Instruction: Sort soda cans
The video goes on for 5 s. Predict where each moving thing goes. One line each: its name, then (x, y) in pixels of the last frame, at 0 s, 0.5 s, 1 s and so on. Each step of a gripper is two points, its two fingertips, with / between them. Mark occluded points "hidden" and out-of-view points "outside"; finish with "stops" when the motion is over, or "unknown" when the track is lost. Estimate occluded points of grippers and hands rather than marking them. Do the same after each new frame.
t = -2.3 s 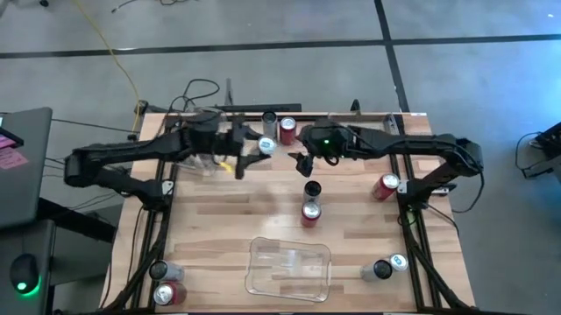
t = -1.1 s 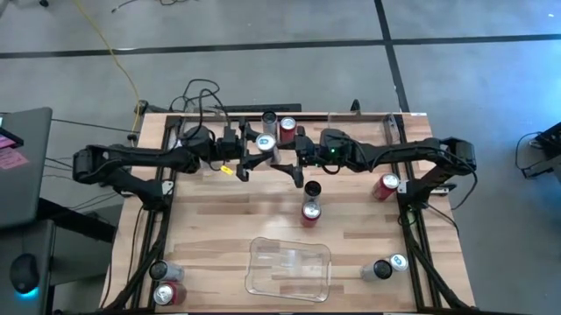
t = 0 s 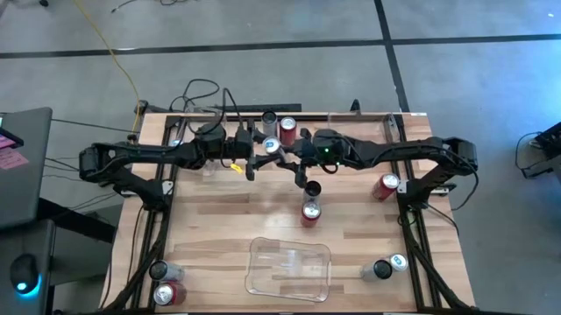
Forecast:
slim silver and blue can: (275, 151) (266, 144) (251, 132) (218, 114) (204, 123) (201, 127) (204, 124) (208, 124) (210, 125) (207, 125) (204, 126)
robot's left gripper: (279, 140)/(280, 154) (277, 143)/(278, 157) (252, 117)/(257, 131) (213, 101)/(222, 110) (201, 116)/(211, 121) (196, 119)/(207, 124) (199, 117)/(209, 120) (205, 118)/(216, 122) (204, 119)/(215, 124) (202, 116)/(214, 122) (196, 118)/(208, 123)
robot's right gripper: (278, 164)/(280, 153) (280, 165)/(282, 154) (276, 166)/(280, 146) (278, 161)/(283, 142) (281, 165)/(286, 146) (287, 163)/(292, 144) (285, 156)/(289, 137) stops

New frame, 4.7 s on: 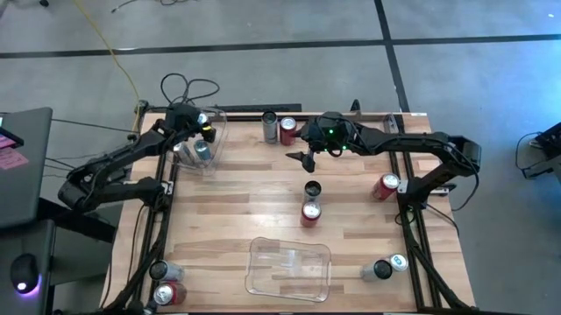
robot's left gripper: (198, 117)/(210, 122) (196, 120)/(208, 124) (196, 121)/(207, 126) (195, 122)/(208, 128) (196, 118)/(209, 124) (197, 110)/(211, 116) (192, 104)/(205, 110) (191, 113)/(201, 123) (186, 114)/(197, 124) (189, 115)/(200, 125) (203, 135)/(210, 148)
robot's right gripper: (285, 156)/(289, 137) (286, 156)/(289, 137) (287, 157)/(290, 138) (287, 157)/(290, 138) (287, 157)/(290, 138) (285, 155)/(289, 136) (277, 144)/(282, 124) (243, 134)/(247, 119) (221, 114)/(222, 113) (229, 114)/(229, 114) (250, 126)/(250, 125)

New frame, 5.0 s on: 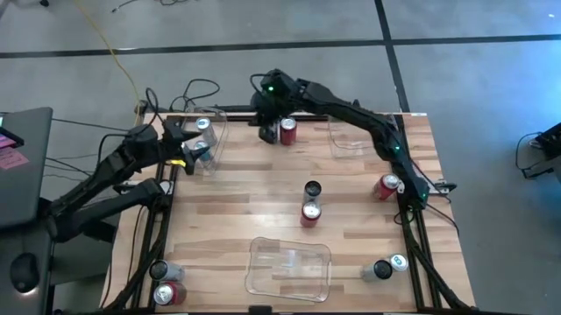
robot's left gripper: (203, 135)/(210, 148) (209, 134)/(218, 145) (217, 134)/(226, 146) (218, 134)/(227, 145) (219, 130)/(228, 143) (220, 122)/(229, 136) (221, 120)/(230, 134) stops
robot's right gripper: (250, 126)/(250, 125) (277, 128)/(277, 127) (313, 124)/(314, 122) (338, 128)/(339, 126) (360, 171)/(361, 168) (382, 212)/(383, 209) (400, 244)/(401, 241) (399, 265)/(405, 257) (403, 277)/(416, 257) (403, 275)/(410, 251) (402, 272)/(410, 248)

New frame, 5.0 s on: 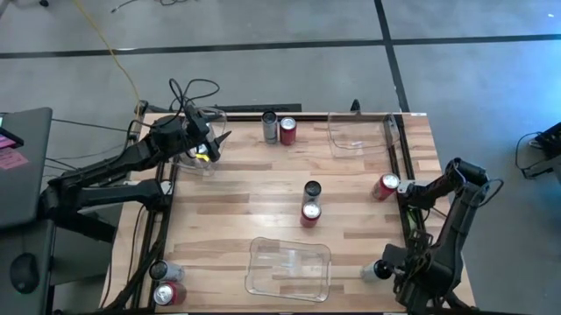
slim silver and blue can: hidden hidden hidden hidden (379, 243) hidden (349, 164) (320, 155) (291, 150) (274, 150) (261, 150)
robot's left gripper: (223, 116)/(231, 131) (223, 117)/(231, 132) (223, 117)/(231, 132) (223, 117)/(231, 132) (223, 117)/(231, 132) (225, 120)/(232, 135) (225, 122)/(233, 137) (228, 125)/(234, 141) (243, 141)/(245, 157) (255, 146)/(257, 162) (258, 143)/(261, 158)
robot's right gripper: (402, 272)/(410, 248) (391, 272)/(400, 248) (394, 271)/(399, 254) (407, 264)/(412, 248) (383, 244)/(391, 231) (363, 214)/(373, 203) (359, 185)/(371, 176) (323, 151)/(334, 144) (285, 149)/(292, 141) (271, 146)/(278, 139) (265, 148)/(270, 139)

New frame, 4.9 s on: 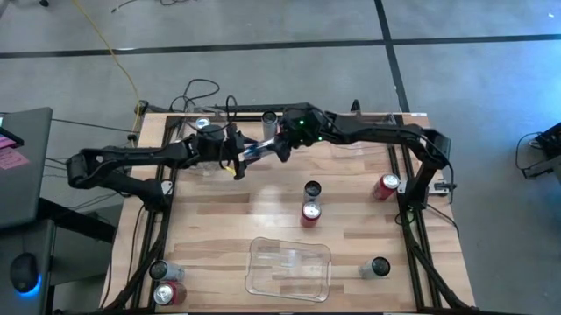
slim silver and blue can: (260, 150) (261, 151) (261, 150) (262, 147) (260, 144) (265, 144) (266, 144) (269, 149) (271, 152) (272, 156) (272, 159)
robot's left gripper: (258, 143)/(260, 159) (259, 144)/(262, 160) (259, 145)/(261, 158) (261, 142)/(264, 155) (262, 138)/(265, 150) (266, 137)/(269, 150) (267, 140)/(270, 154) (266, 145)/(268, 161) (267, 144)/(269, 160) (269, 145)/(271, 162) (280, 150)/(280, 166)
robot's right gripper: (267, 147)/(272, 139) (263, 149)/(268, 140) (263, 149)/(268, 140) (263, 146)/(269, 132) (266, 139)/(275, 125) (264, 152)/(270, 137) (264, 151)/(267, 139) (267, 156)/(270, 146) (269, 161)/(272, 150) (268, 163)/(271, 152) (270, 168)/(272, 157)

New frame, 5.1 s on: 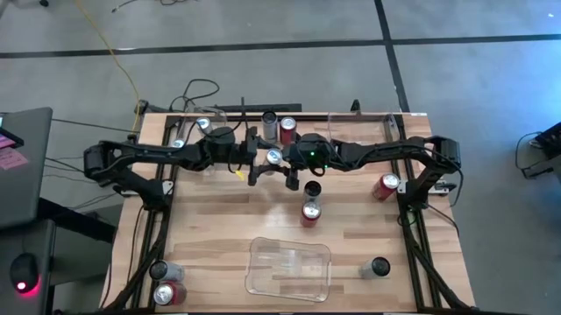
slim silver and blue can: (273, 160) (272, 159) (272, 158) (239, 130) (220, 126) (217, 127) (214, 126) (207, 130) (194, 123) (189, 122) (187, 122)
robot's left gripper: (280, 149)/(280, 166) (278, 150)/(278, 164) (274, 143)/(276, 157) (239, 116)/(245, 129) (216, 112)/(225, 121) (216, 114)/(226, 123) (210, 113)/(220, 121) (204, 115)/(214, 123) (186, 109)/(198, 115) (174, 106)/(187, 109) (173, 108)/(186, 110)
robot's right gripper: (270, 168)/(272, 157) (270, 168)/(272, 157) (269, 169)/(271, 154) (269, 160)/(274, 142) stops

